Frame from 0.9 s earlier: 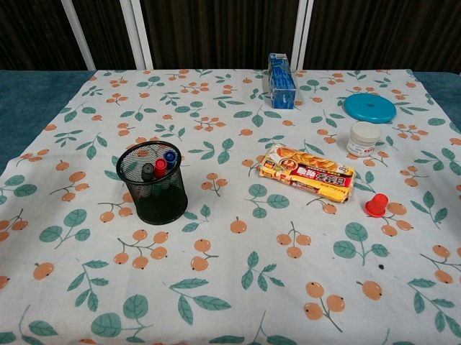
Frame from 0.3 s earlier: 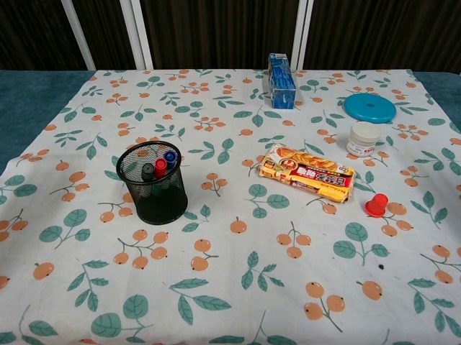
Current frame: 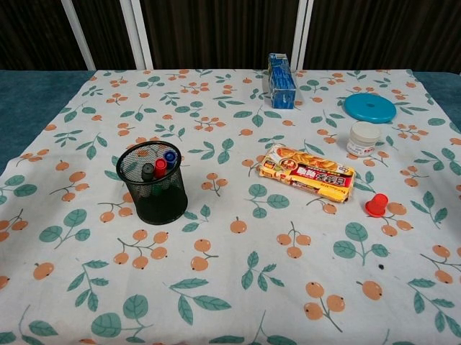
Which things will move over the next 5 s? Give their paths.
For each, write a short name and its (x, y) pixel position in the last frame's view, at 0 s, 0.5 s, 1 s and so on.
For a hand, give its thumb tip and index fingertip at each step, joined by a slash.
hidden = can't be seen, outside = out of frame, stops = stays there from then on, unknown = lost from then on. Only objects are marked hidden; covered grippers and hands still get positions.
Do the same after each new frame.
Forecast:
white marker with black cap: (154, 186) (154, 186) (154, 186) (154, 186) (154, 186) (154, 186) (155, 186) (156, 185) (155, 186) (153, 179) (107, 104)
five-fingered robot hand: outside outside (71, 165)/(97, 114) (98, 176)/(116, 136) (122, 182)/(134, 154) (134, 180)/(144, 155) (144, 181)/(152, 161) (146, 183)/(153, 163) (151, 184)/(152, 166) (144, 174)/(148, 160) (93, 100)/(99, 88)

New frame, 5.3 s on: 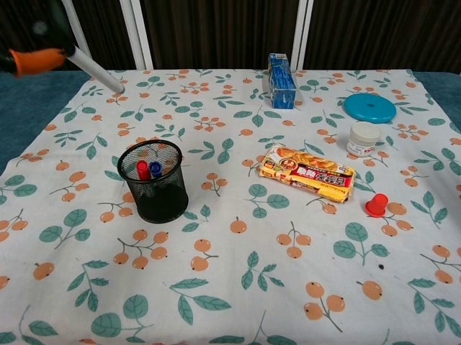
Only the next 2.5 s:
white marker with black cap: (79, 58) (29, 72) (72, 117) (111, 149) (121, 177) (128, 201)
five-fingered robot hand: (62, 56)/(69, 45) (13, 71)/(18, 58) (57, 116)/(62, 102) (90, 149)/(100, 134) (76, 160)/(100, 127) (56, 152)/(90, 96)

